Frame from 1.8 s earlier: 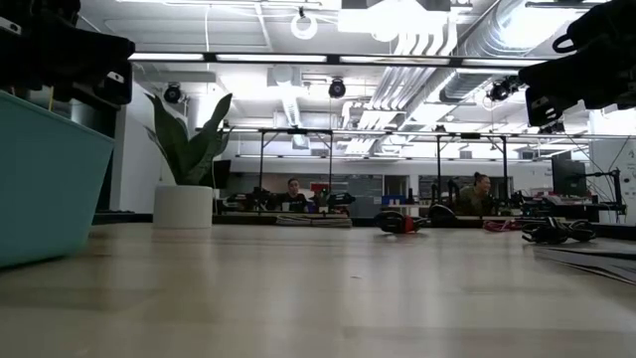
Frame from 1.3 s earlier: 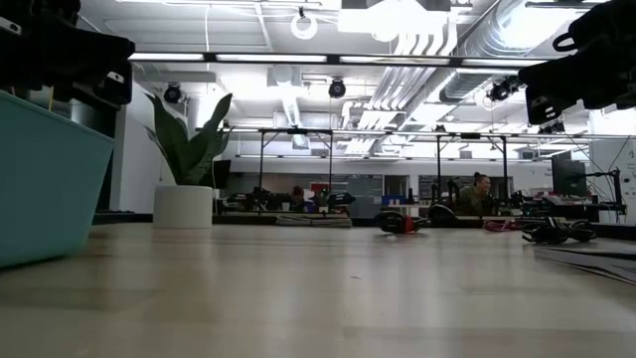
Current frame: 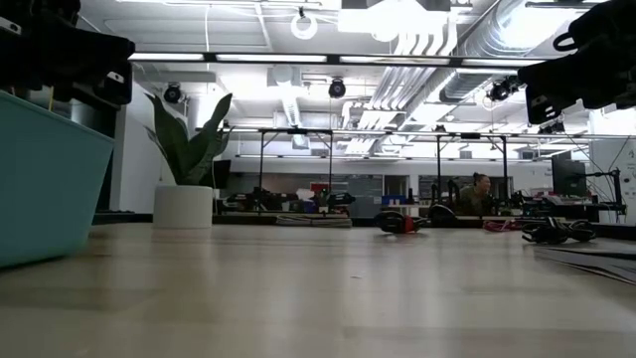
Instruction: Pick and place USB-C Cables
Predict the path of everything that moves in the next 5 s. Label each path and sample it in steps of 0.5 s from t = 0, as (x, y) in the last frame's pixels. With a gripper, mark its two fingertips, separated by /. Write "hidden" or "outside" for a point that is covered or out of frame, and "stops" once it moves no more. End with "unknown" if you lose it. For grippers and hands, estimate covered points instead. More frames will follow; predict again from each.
robot's right gripper: (517, 80)/(517, 80) (515, 82)/(514, 82) (521, 75)/(501, 91) (519, 72)/(499, 89) outside outside (476, 56)/(496, 56) (493, 124)/(516, 120) (491, 174)/(512, 167) (495, 198)/(519, 201) (501, 211)/(525, 215)

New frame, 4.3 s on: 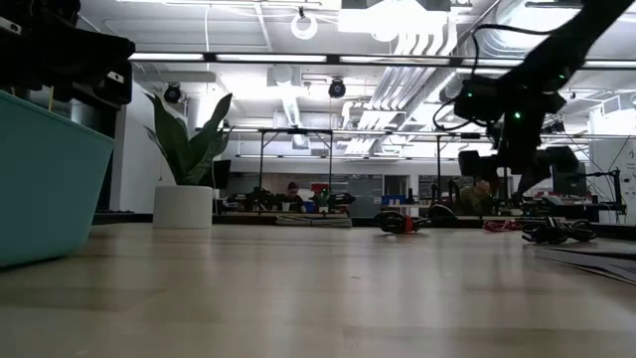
red coiled USB-C cable: (505, 226) (505, 226) (505, 226) (505, 226) (505, 226) (506, 226) (507, 226) (509, 226) (511, 226) (508, 214) (496, 181)
robot's right gripper: (496, 193)/(519, 193) (498, 201)/(522, 205) (495, 219)/(518, 227) (489, 224)/(512, 232) (491, 230)/(515, 232) (495, 232)/(519, 232) (496, 232)/(521, 232) (504, 233)/(520, 233) (515, 233)/(517, 233) (514, 228)/(515, 228) (490, 161)/(491, 161)

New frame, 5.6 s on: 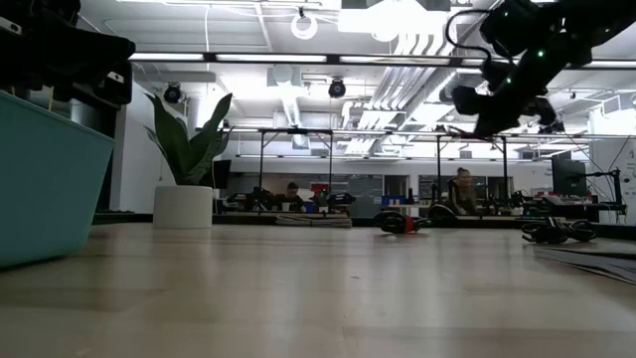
red coiled USB-C cable: (471, 135) (424, 99) (427, 40) (436, 16) stops
robot's left gripper: (133, 28)/(133, 28) (133, 28)/(133, 27) (133, 28)/(133, 28) (133, 28)/(133, 28) (133, 28)/(133, 27) (133, 26)/(133, 26) (133, 26)/(133, 26) (133, 26)/(133, 26) (133, 26)/(133, 26) (133, 26)/(133, 26) (146, 36)/(144, 35)
robot's right gripper: (474, 136)/(474, 136) (428, 102)/(428, 102) (442, 49)/(442, 50) (442, 26)/(442, 26) stops

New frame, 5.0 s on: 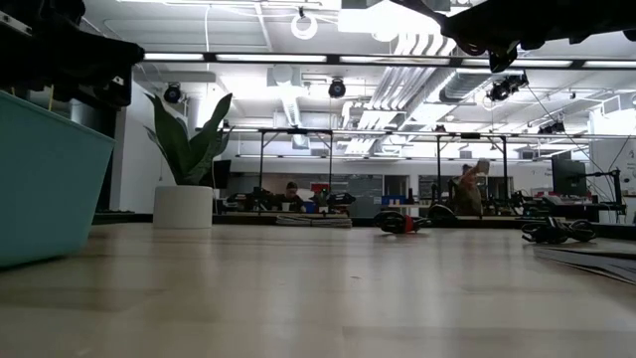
red coiled USB-C cable: (433, 19) (433, 19) (433, 19) (434, 18) (434, 17) (410, 14) (346, 9) (335, 5) (331, 6) (329, 8) (329, 13)
robot's left gripper: (146, 36)/(144, 35) (162, 54)/(149, 40) (164, 56)/(149, 38) (168, 2)/outside outside outside outside outside outside outside outside
robot's right gripper: (442, 30)/(442, 30) (442, 30)/(442, 30) (442, 29)/(442, 30) (442, 29)/(442, 29) (442, 28)/(442, 29) (415, 28)/(415, 29) (348, 17)/(348, 17) (335, 16)/(335, 16) (335, 15)/(335, 16) (335, 17)/(335, 18) (335, 18)/(335, 23)

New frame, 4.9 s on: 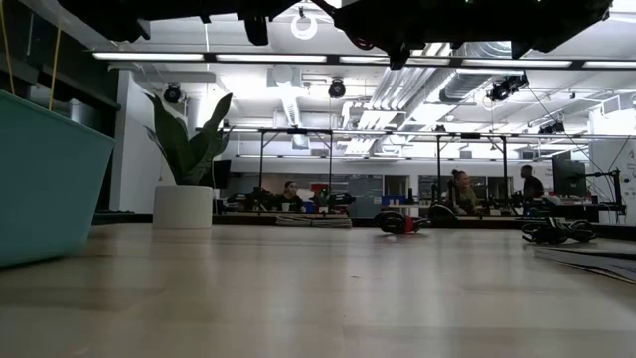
red coiled USB-C cable: (329, 10) (326, 23) (318, 26) (294, 27) (261, 26) (227, 24) (221, 5) hidden hidden hidden hidden
teal plastic bin: (48, 181) (48, 181) (48, 181) (48, 181) (48, 181) (48, 181) (48, 181) (48, 181) (48, 181) (41, 181) (33, 182)
robot's right gripper: (335, 18)/(335, 23) (338, 18)/(338, 32) (382, 27)/(378, 47) (456, 38)/(449, 57) (472, 11)/(463, 34) (472, 10)/(463, 33) (472, 10)/(463, 33) (472, 10)/(463, 33) (472, 9)/(463, 32) (468, 15)/(461, 36) (467, 17)/(461, 38)

